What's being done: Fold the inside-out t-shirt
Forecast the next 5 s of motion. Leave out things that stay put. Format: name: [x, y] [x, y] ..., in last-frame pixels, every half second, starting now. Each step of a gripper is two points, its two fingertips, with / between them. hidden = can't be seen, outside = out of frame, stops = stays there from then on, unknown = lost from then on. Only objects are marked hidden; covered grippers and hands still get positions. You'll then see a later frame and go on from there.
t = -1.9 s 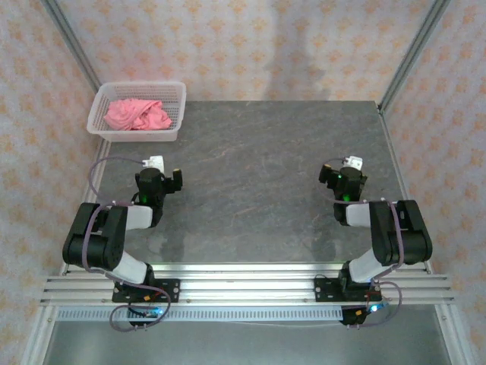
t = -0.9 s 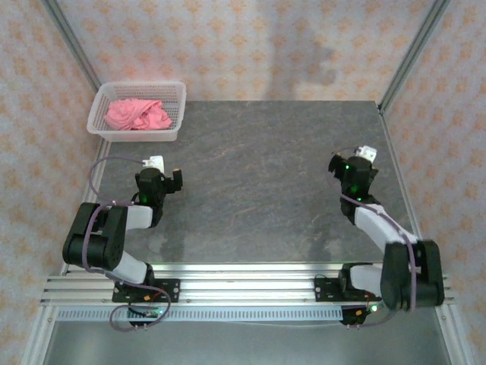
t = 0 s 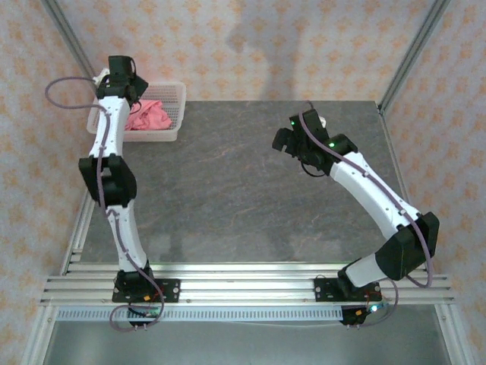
pink t-shirt: [137, 115] [140, 115] [175, 63] [207, 31] [222, 82] [237, 133] [249, 174] [250, 174] [254, 172] [252, 175] [251, 178]
robot's left gripper: [122, 106]/[135, 86] [126, 124]/[130, 104] [132, 84]/[132, 84] [199, 14]/[200, 13] [211, 159]/[224, 160] [196, 148]/[211, 143] [175, 153]/[189, 145] [170, 169]/[184, 161] [182, 136]/[198, 131] [202, 136]/[219, 143] [191, 151]/[210, 151]
robot's right gripper: [282, 141]/[309, 152] [289, 147]/[316, 159] [286, 135]/[313, 148] [291, 116]/[320, 128] [353, 165]/[378, 188] [287, 149]/[312, 159] [238, 146]/[254, 147] [233, 154]/[233, 154] [240, 124]/[240, 124] [234, 127]/[234, 127] [245, 140]/[255, 141]

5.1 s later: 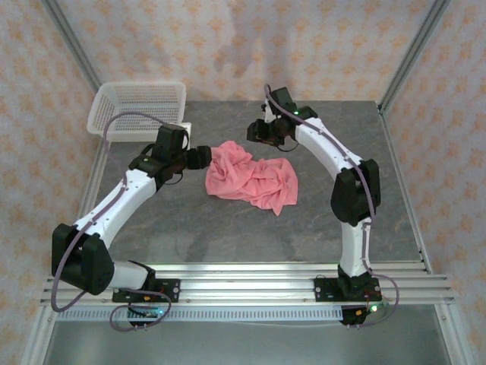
pink t-shirt: [251, 178] [251, 178] [249, 177] [252, 182] [252, 182] [252, 182] [252, 177] [253, 84] [257, 79] [256, 123] [265, 173]
robot's left gripper: [189, 154]/[207, 153] [179, 152]/[197, 147] [175, 149]/[192, 141] [220, 151]/[232, 148] [236, 158]/[248, 159] [237, 159]/[251, 159] [235, 134]/[235, 134] [176, 27]/[176, 27] [169, 8]/[169, 8] [188, 31]/[188, 31] [189, 93]/[213, 89]
robot's right gripper: [249, 138]/[260, 141] [209, 157]/[221, 158] [232, 132]/[232, 132] [281, 196]/[281, 196] [285, 197]/[285, 197] [285, 196]/[285, 196] [288, 175]/[288, 175] [322, 52]/[322, 52] [349, 8]/[349, 8] [322, 25]/[322, 25] [288, 82]/[307, 83]

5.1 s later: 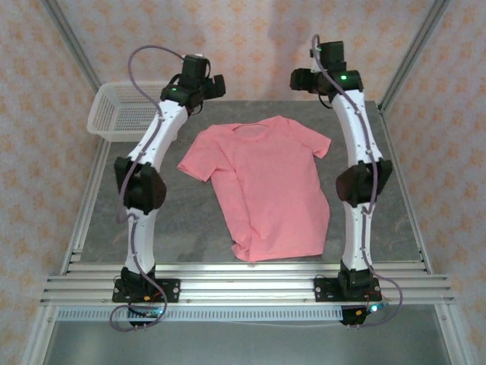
robot's left gripper: [192, 88]/[217, 83] [245, 133]/[267, 148] [257, 176]/[276, 196] [235, 179]/[254, 204] [239, 204]/[255, 227] [277, 213]/[290, 232] [297, 211]/[304, 219] [297, 213]/[300, 217] [293, 207]/[297, 210] [291, 206]/[293, 208] [284, 211]/[289, 215]
robot's right gripper: [294, 81]/[313, 82] [311, 179]/[327, 188] [308, 243]/[325, 254] [310, 232]/[313, 235] [304, 227]/[304, 227] [303, 213]/[303, 213] [303, 212]/[303, 212] [303, 208]/[303, 208] [302, 211]/[302, 211] [309, 210]/[309, 210] [310, 209]/[310, 209]

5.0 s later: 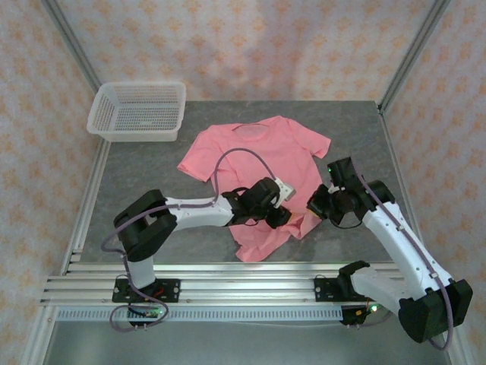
pink t-shirt: [264, 179] [264, 179] [261, 177] [260, 175] [259, 174] [260, 172] [263, 169] [263, 167] [261, 165] [266, 157] [270, 159]
robot's left gripper: [284, 211]/[289, 215] [275, 217]/[277, 218] [282, 192]/[282, 192] [275, 188]/[275, 188] [277, 181]/[277, 181] [291, 157]/[291, 157] [283, 161]/[283, 161] [291, 132]/[291, 132] [298, 138]/[298, 138] [306, 132]/[306, 132] [323, 142]/[323, 142]
robot's right gripper: [310, 209]/[310, 209] [312, 208]/[312, 208] [315, 204]/[320, 208] [287, 214]/[290, 213] [276, 191]/[276, 191] [270, 187]/[270, 187] [269, 179]/[269, 179] [259, 178]/[259, 178] [260, 148]/[260, 148] [249, 147]/[249, 147] [253, 172]/[254, 172]

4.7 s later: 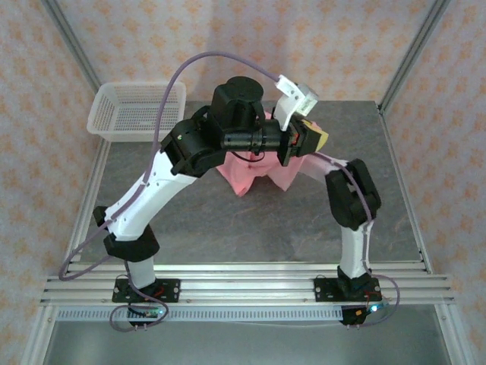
pink t-shirt: [269, 154] [271, 162] [271, 164] [266, 163] [260, 154] [260, 142] [269, 152] [268, 159] [258, 173] [252, 183] [269, 166]
robot's left gripper: [324, 135]/[324, 135] [316, 143]/[316, 143] [306, 118]/[306, 118] [205, 87]/[205, 87] [182, 169]/[182, 169] [167, 180]/[181, 173] [209, 105]/[232, 108] [247, 116]/[258, 117] [222, 114]/[222, 114] [201, 178]/[201, 178] [190, 154]/[209, 149]
robot's right gripper: [248, 149]/[248, 149] [250, 174]/[267, 173] [256, 180]/[264, 178] [260, 193]/[260, 193] [253, 154]/[253, 154] [257, 124]/[257, 124] [247, 142]/[247, 142] [242, 151]/[242, 151] [234, 165]/[234, 165] [247, 122]/[247, 122] [263, 106]/[263, 106]

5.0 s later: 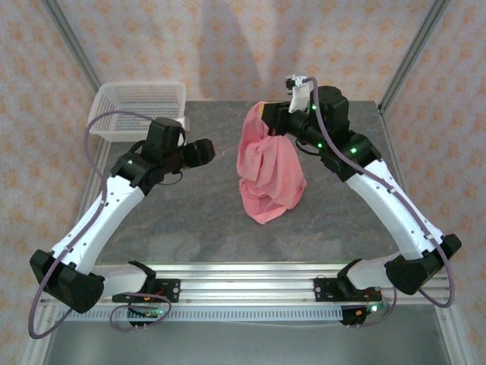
pink t-shirt: [269, 166] [262, 172] [257, 179] [253, 178] [254, 179] [251, 185] [249, 190] stops
robot's left gripper: [191, 153]/[210, 149] [232, 145]/[254, 156] [248, 128]/[248, 128] [247, 123]/[247, 123] [246, 126]/[246, 126] [201, 139]/[218, 138] [226, 152]/[238, 151] [226, 147]/[226, 147] [230, 130]/[230, 130] [238, 133]/[238, 133] [214, 147]/[225, 144]
robot's right gripper: [262, 107]/[262, 107] [247, 118]/[247, 118] [266, 136]/[266, 136] [268, 154]/[280, 149] [257, 144]/[257, 144] [251, 138]/[251, 138] [248, 138]/[248, 138] [263, 146]/[263, 146] [270, 176]/[278, 172] [247, 153]/[250, 150] [240, 146]/[240, 146]

